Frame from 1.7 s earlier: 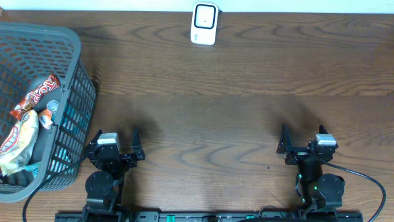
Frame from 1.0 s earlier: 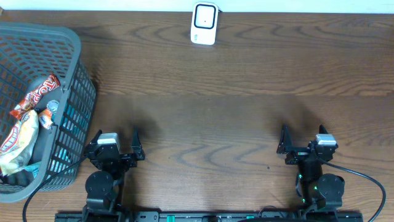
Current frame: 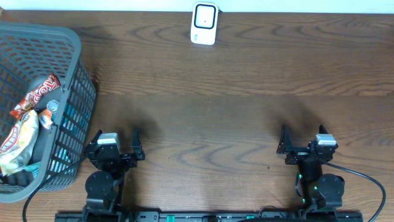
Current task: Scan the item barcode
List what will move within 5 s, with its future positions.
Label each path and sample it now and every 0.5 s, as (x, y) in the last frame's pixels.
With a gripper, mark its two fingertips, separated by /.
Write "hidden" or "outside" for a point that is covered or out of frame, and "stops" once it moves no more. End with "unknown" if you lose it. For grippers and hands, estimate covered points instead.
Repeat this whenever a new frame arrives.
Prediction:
robot's left gripper: (102, 132)/(135, 129) (102, 132)/(135, 129) (102, 132)/(135, 129) (102, 132)/(135, 129) (102, 132)/(135, 129) (103, 132)/(135, 130) (97, 127)/(133, 127) (86, 124)/(126, 124) (107, 122)/(143, 125) (49, 96)/(89, 75) outside

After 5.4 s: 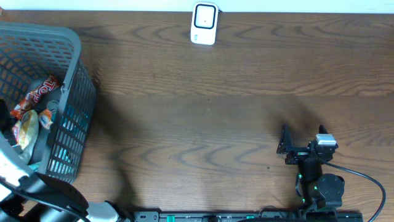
yellow snack bag: (17, 144) (17, 144) (23, 134) (17, 110) (17, 78) (63, 63) (172, 88) (209, 106) (216, 117) stops
robot's left gripper: (11, 155)/(0, 124) (27, 154)/(14, 127) (22, 143)/(21, 142) outside outside (60, 43)/(61, 42) (173, 80)/(176, 80) (213, 106)/(215, 106) (206, 114)/(228, 121) (187, 87)/(215, 95) (120, 70)/(158, 70)

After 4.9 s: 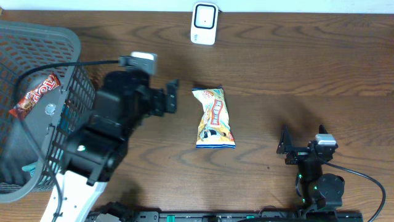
teal packet: (38, 166) (38, 166) (38, 166) hidden hidden hidden (32, 121) (39, 97) (93, 87) (143, 99) (170, 110)
robot's left gripper: (136, 74)/(173, 77) (14, 70)/(46, 42) (28, 157)/(25, 122) (46, 173)/(43, 145) (53, 172)/(51, 160) (51, 167)/(51, 162) (27, 124)/(25, 118) (46, 95)/(47, 89) (103, 84)/(106, 80) (152, 100)/(157, 98) (168, 112)/(173, 110)

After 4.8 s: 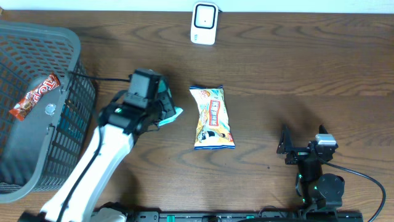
teal packet: (166, 106) (177, 116) (187, 125) stops
robot's left gripper: (165, 106)/(170, 104) (171, 126)/(175, 124) (183, 126)/(188, 125) (175, 131)/(199, 128) (163, 115)/(192, 111) (128, 86)/(162, 74) (86, 88)/(121, 69) (62, 87)/(97, 62) (13, 92)/(44, 58) (2, 105)/(16, 67) (11, 123)/(20, 90)

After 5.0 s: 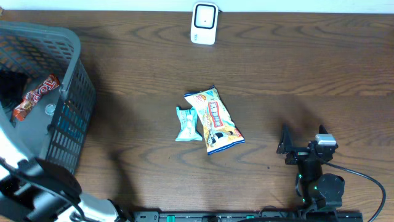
small orange packet: hidden hidden hidden hidden (34, 88) (95, 79) (148, 102) (157, 116) (159, 119) (162, 123) (163, 124)
robot's left gripper: (11, 123)/(20, 90) (39, 128)/(54, 102) (54, 124)/(74, 103) (55, 121)/(66, 111) (10, 90)/(18, 75) (101, 68)/(115, 58) (138, 108)/(150, 100) (157, 134)/(168, 110) (143, 73)/(165, 49) (57, 45)/(84, 17) (41, 54)/(67, 23)

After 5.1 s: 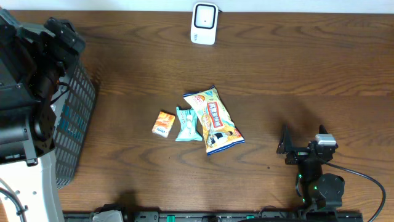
robot's left gripper: (41, 54)/(67, 23) (41, 54)/(67, 23) (18, 50)/(47, 18) outside (18, 118)/(24, 81) (29, 114)/(48, 86) (37, 122)/(62, 98) (50, 125)/(68, 109) (53, 119)/(61, 111) (56, 116)/(64, 107) (62, 111)/(69, 102)

